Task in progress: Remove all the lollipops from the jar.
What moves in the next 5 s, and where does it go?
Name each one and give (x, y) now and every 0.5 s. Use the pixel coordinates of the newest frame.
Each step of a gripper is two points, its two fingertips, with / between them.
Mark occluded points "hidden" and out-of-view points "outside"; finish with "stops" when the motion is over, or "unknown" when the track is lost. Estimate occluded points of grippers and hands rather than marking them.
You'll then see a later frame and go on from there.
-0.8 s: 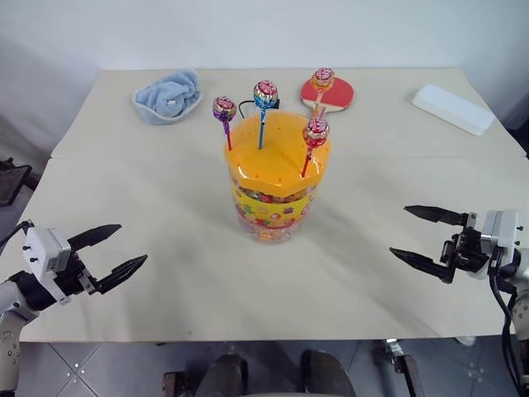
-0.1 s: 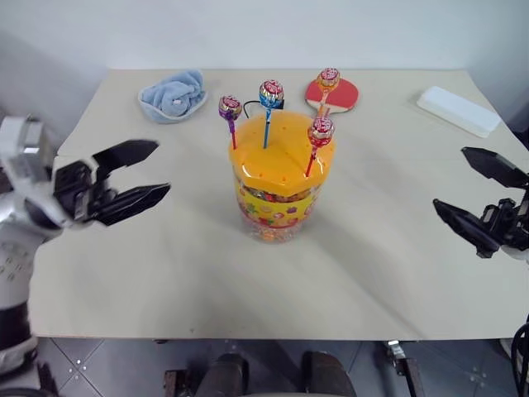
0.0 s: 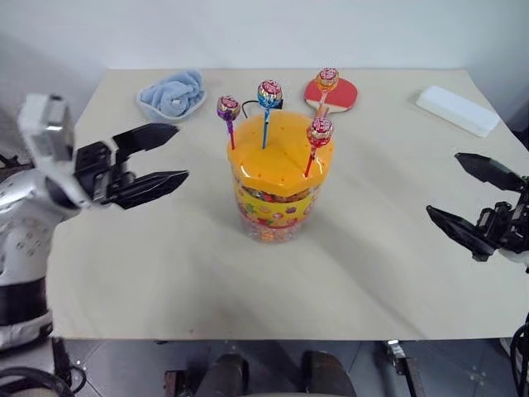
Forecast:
purple lollipop: (229, 119) (227, 120) (167, 106) (89, 184) (81, 242) (101, 250) hidden hidden hidden (103, 255) (100, 256)
blue lollipop: (268, 109) (265, 110) (254, 111) (261, 110) (265, 110) (264, 109) (243, 110) (260, 109) (198, 176) (136, 243) (120, 259)
red lollipop: (317, 143) (313, 144) (303, 144) (310, 144) (315, 144) (316, 144) (296, 145) (311, 144) stops
orange lollipop: (324, 91) (321, 90) (308, 90) (316, 90) (321, 90) (321, 90) (300, 89) (317, 90) stops
left gripper: (179, 129)/(189, 172) (223, 128)/(228, 149) (181, 111)/(185, 119) (100, 186)/(103, 189) (67, 241)/(86, 245) (149, 174)/(165, 204) (264, 93)/(270, 144) (261, 123)/(263, 129) (198, 186)/(200, 190) (136, 249)/(138, 251) (116, 246)/(131, 258)
right gripper: (454, 155)/(427, 207) (449, 162)/(420, 211) (441, 158)/(413, 206) (412, 164)/(393, 217) (404, 174)/(388, 229) (446, 159)/(419, 213) (478, 151)/(443, 204) (462, 155)/(428, 207) (429, 164)/(405, 217) (397, 173)/(382, 227) (391, 173)/(378, 221)

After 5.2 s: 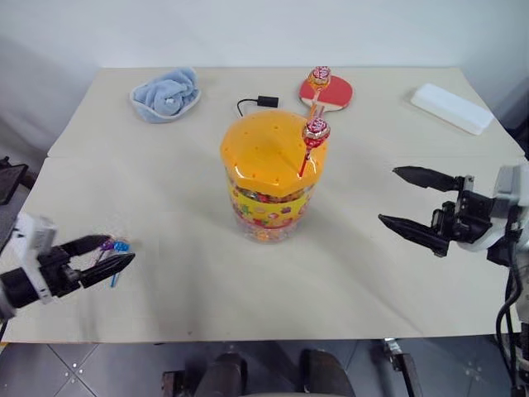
purple lollipop: (99, 256) (93, 263) (88, 268) (86, 270) (85, 271) (89, 267) (93, 265) (88, 268) stops
blue lollipop: (118, 261) (112, 265) (107, 270) (105, 272) (105, 273) (108, 270) (112, 267) (107, 271) stops
red lollipop: (312, 144) (305, 145) (338, 166) (386, 191) (413, 208) (406, 200) (385, 211) (379, 208) stops
orange lollipop: (317, 89) (309, 89) (299, 89) (293, 87) (290, 88) (296, 88) (308, 88) (298, 86) (355, 126) (423, 185) (448, 204)
left gripper: (112, 237)/(136, 255) (134, 146)/(150, 200) (147, 157)/(160, 210) (160, 174)/(171, 226) (163, 179)/(175, 229) (134, 149)/(156, 196) (126, 139)/(147, 176) (125, 143)/(146, 180) (146, 162)/(163, 204) (170, 186)/(182, 233) (174, 191)/(188, 236)
right gripper: (393, 170)/(378, 216) (311, 129)/(299, 187) (338, 157)/(328, 195) (380, 190)/(375, 206) (409, 208)/(404, 215) (422, 188)/(406, 215) (309, 93)/(296, 113) (288, 101)/(287, 104) (351, 139)/(346, 144) (427, 192)/(418, 198) (460, 213)/(446, 223)

